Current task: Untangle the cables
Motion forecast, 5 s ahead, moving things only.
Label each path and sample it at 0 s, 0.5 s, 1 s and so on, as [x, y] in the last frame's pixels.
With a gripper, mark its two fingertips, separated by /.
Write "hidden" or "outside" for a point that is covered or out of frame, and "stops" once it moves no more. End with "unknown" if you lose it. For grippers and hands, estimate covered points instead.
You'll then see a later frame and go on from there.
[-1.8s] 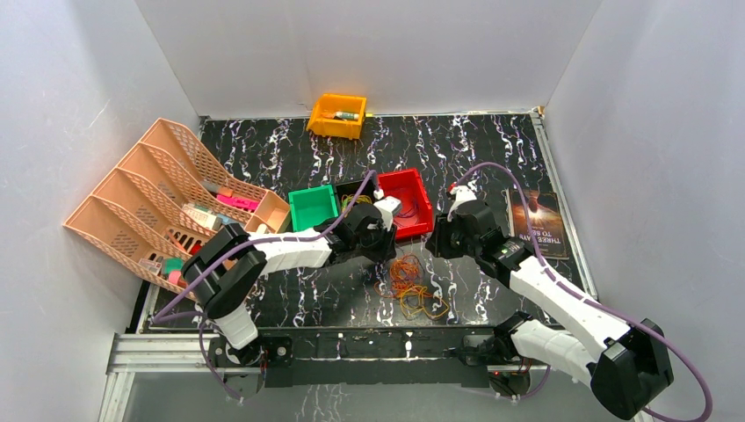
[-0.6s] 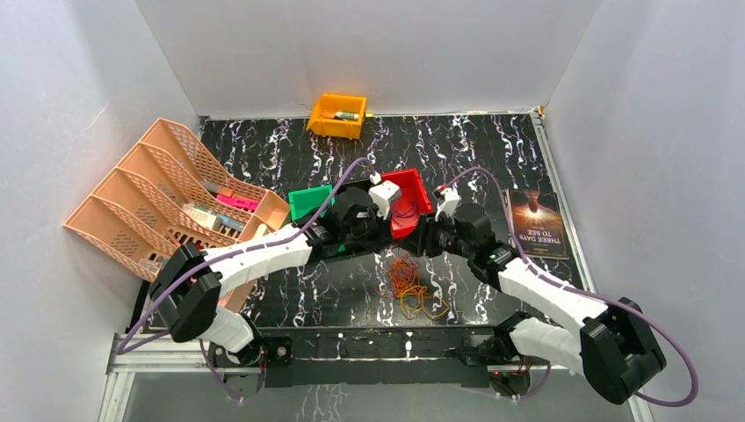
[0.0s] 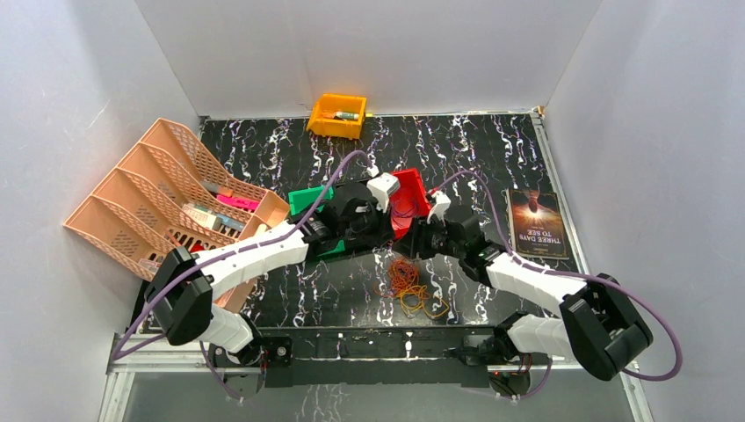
thin purple cable: [397, 261] [393, 233] [388, 205] [385, 193] [382, 184] [379, 185] [376, 186] [375, 187] [374, 188] [387, 195] [399, 200]
thin yellow cable: [419, 300] [411, 299] [403, 297] stops
robot's left gripper: [394, 234]/[395, 235] [398, 196]/[399, 197] [380, 168]/[382, 169] [363, 120]/[365, 121] [369, 127]/[371, 128] [363, 140]/[365, 141] [363, 145]/[365, 146] [366, 149]/[368, 150] [368, 150]/[370, 151] [369, 150]/[371, 151] [349, 166]/[374, 178]
robot's right gripper: [393, 246]/[402, 244] [397, 255]/[406, 254] [401, 264]/[409, 262] [402, 265]/[410, 264] [412, 241]/[426, 236] [411, 213]/[430, 195] [387, 205]/[401, 175] [372, 204]/[383, 174] [369, 195]/[374, 181] [371, 186]/[371, 186] [388, 169]/[388, 169]

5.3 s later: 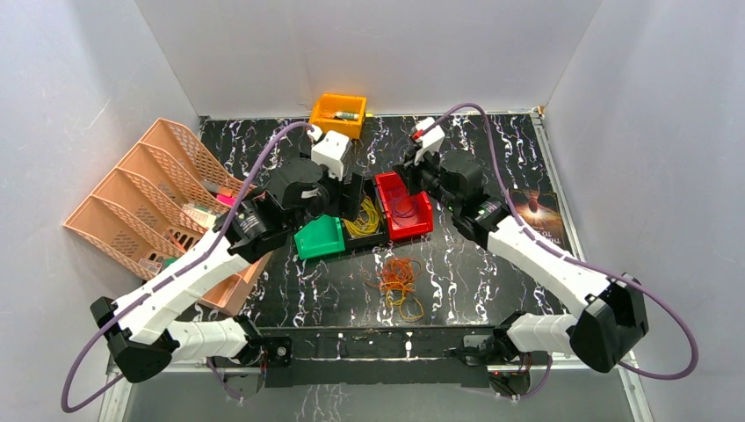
robot's left gripper: [334, 180]/[365, 193] [326, 182]/[363, 197] [329, 186]/[365, 200] [327, 189]/[364, 204] [329, 190]/[365, 205] [328, 193]/[365, 207] [328, 193]/[365, 206] [330, 199]/[366, 211] [352, 227]/[382, 236] [383, 269]/[404, 275] [393, 284]/[411, 290]
robot's right gripper: [395, 165]/[395, 165] [400, 169]/[400, 169] [402, 163]/[402, 163] [394, 182]/[394, 182] [393, 194]/[393, 194] [392, 199]/[399, 196] [400, 179]/[411, 175] [416, 223]/[427, 220] [415, 253]/[425, 252] [420, 267]/[429, 266] [422, 263]/[431, 263]

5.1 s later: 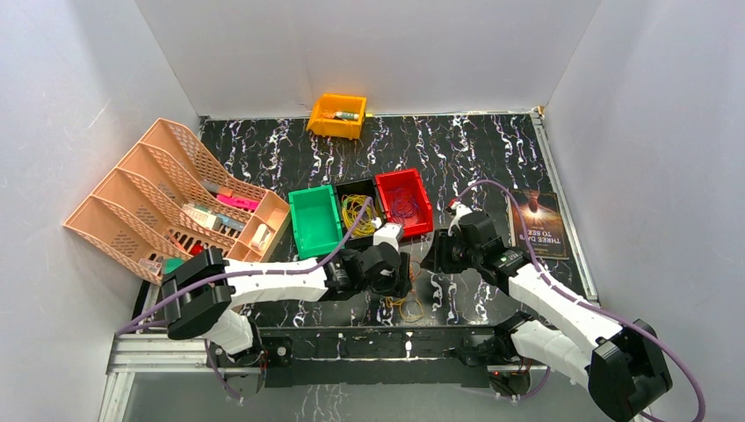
thin yellow cable: [403, 297] [403, 298] [404, 300] [403, 300] [403, 301] [402, 297] [402, 290] [404, 274] [401, 270] [396, 267] [395, 260]
thin orange cable: [396, 275] [396, 276] [397, 276] [397, 276] [397, 276] [396, 276] [395, 274] [392, 269] [389, 268] [384, 268] [374, 268]
robot's left gripper: [394, 282]/[411, 286] [385, 288]/[402, 299] [382, 288]/[396, 301] [379, 277]/[393, 292] [385, 272]/[395, 283] [390, 285]/[394, 290] [391, 284]/[392, 285] [396, 271]/[397, 272] [395, 258]/[396, 260] [398, 255]/[399, 256] [407, 248]/[408, 249]
robot's right gripper: [422, 264]/[431, 263] [422, 265]/[432, 265] [421, 266]/[430, 266] [420, 267]/[429, 267] [419, 268]/[428, 268] [419, 268]/[428, 267] [419, 268]/[428, 268] [409, 254]/[419, 251] [404, 249]/[414, 241] [405, 253]/[417, 244] [398, 245]/[411, 239]

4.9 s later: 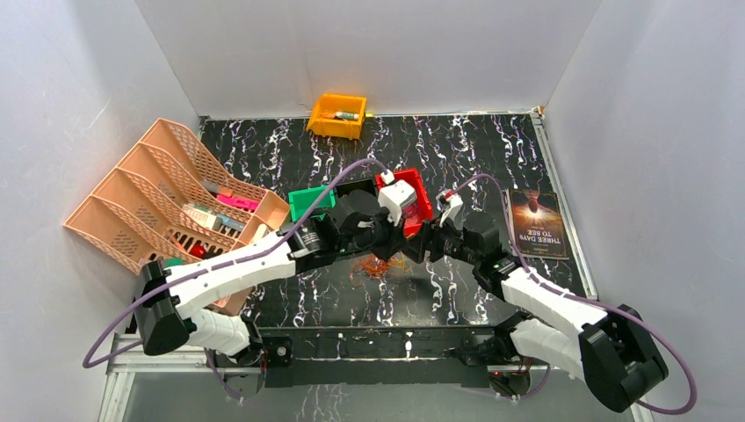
thin yellow cable: [395, 261] [403, 242] [414, 216] [422, 190] [404, 155] [396, 140] [386, 149] [375, 166] [380, 188] [368, 177] [366, 177]
robot's left gripper: [408, 243]/[409, 244] [416, 211]/[417, 213] [418, 179]/[420, 181] [409, 148]/[410, 150] [384, 107]/[386, 109] [369, 65]/[371, 66] [367, 75]/[370, 76] [361, 86]/[363, 87] [358, 94]/[360, 96] [350, 94]/[352, 95] [349, 108]/[351, 109]
robot's right gripper: [397, 245]/[409, 240] [398, 259]/[411, 255] [402, 266]/[415, 261] [409, 273]/[422, 269] [410, 275]/[423, 271] [411, 275]/[424, 271] [413, 256]/[418, 253] [413, 245]/[417, 243] stops

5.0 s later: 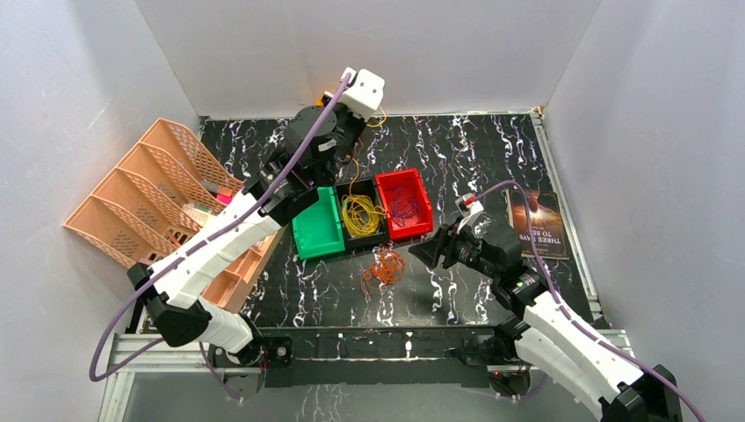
thin yellow cable: [365, 177] [363, 188] [366, 201] [366, 211] [364, 212] [361, 209] [361, 211] [361, 215] stops
robot's left gripper: [349, 100]/[351, 101] [348, 120]/[350, 121] [358, 152]/[360, 153] [364, 176]/[366, 177] [360, 198]/[361, 199] [352, 200]/[353, 201] [336, 193]/[337, 193] [352, 199]/[354, 199] [369, 201]/[371, 201] [368, 210]/[369, 210] [361, 219]/[363, 220]

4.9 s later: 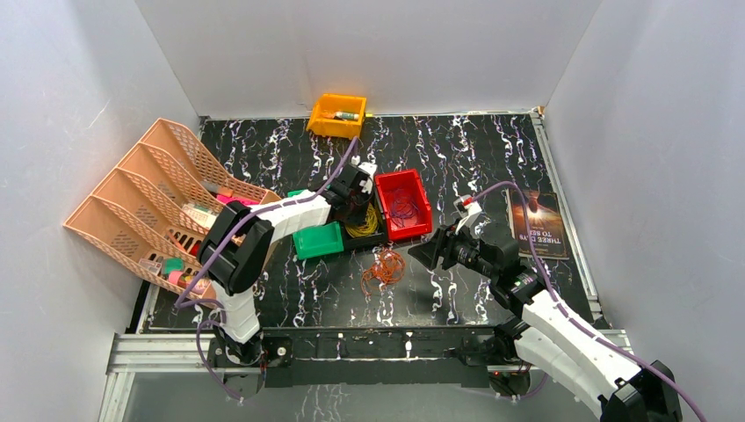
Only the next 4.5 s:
robot's left gripper: [361, 218]/[362, 219] [358, 215]/[364, 217] [352, 201]/[371, 207] [345, 191]/[370, 198] [346, 184]/[356, 187] [352, 191]/[353, 191] [357, 196]/[358, 197] [362, 210]/[364, 211] [355, 217]/[357, 217] [354, 214]/[355, 215]

